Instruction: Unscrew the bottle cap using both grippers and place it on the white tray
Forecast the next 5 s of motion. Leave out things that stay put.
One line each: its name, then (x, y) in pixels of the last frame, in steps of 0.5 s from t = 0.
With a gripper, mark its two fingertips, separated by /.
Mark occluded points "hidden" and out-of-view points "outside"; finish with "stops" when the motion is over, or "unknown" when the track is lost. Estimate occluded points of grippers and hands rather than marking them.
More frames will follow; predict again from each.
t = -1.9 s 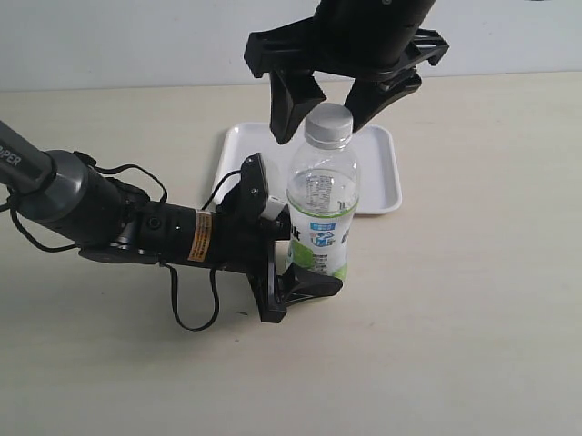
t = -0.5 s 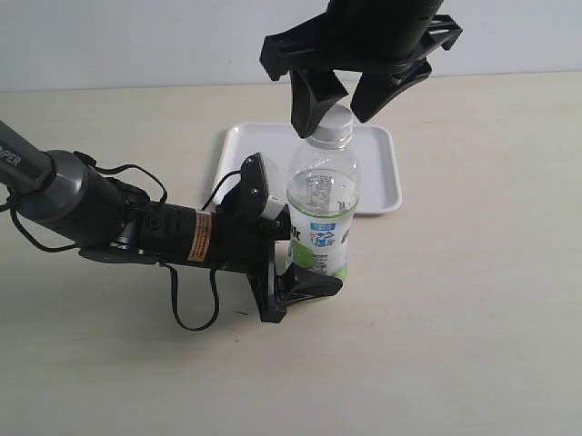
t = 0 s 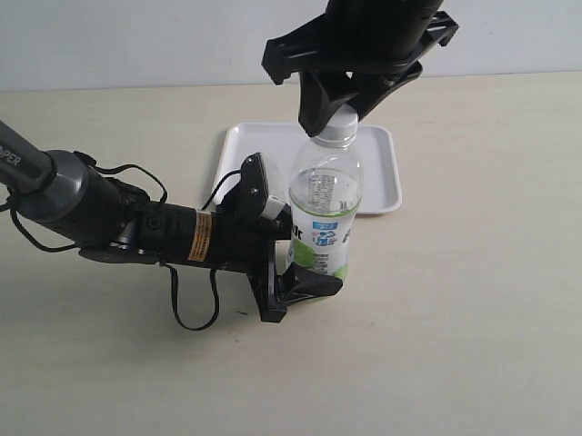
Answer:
white bottle cap: (336, 123) (331, 124) (332, 113) (409, 85) (465, 82) (396, 121) (366, 136) (365, 137) (360, 137) (352, 134) hidden
clear plastic bottle with lime label: (325, 205) (324, 205) (324, 203) (325, 209) (326, 221) (310, 225) (314, 227) (324, 228) stops
robot's left gripper: (328, 238)/(344, 287) (329, 238)/(344, 287) (328, 237)/(344, 286) (329, 237)/(344, 288) (336, 251)/(343, 307) (340, 266)/(337, 328) (335, 259)/(334, 316) (339, 250)/(343, 317) (299, 209)/(301, 272) (154, 96)/(171, 125) (139, 97)/(160, 139)
robot's right gripper: (305, 132)/(347, 118) (318, 146)/(329, 110) (327, 143)/(322, 102) (352, 105)/(362, 63) (429, 94)/(461, 76) (360, 138)/(384, 126) (345, 143)/(366, 130) (347, 145)/(368, 132) (348, 143)/(369, 130) (319, 144)/(340, 129) (316, 169)/(336, 155)

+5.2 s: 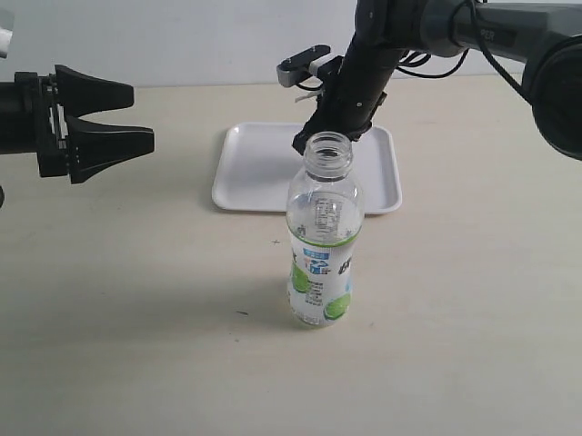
robot's left gripper: (139, 96)/(160, 139) (139, 95)/(160, 138) (137, 89)/(160, 131) (133, 73)/(149, 85) (143, 120)/(143, 119) outside outside outside stops
robot's right gripper: (313, 164)/(334, 150) (315, 151)/(348, 128) outside outside outside outside outside outside outside outside outside

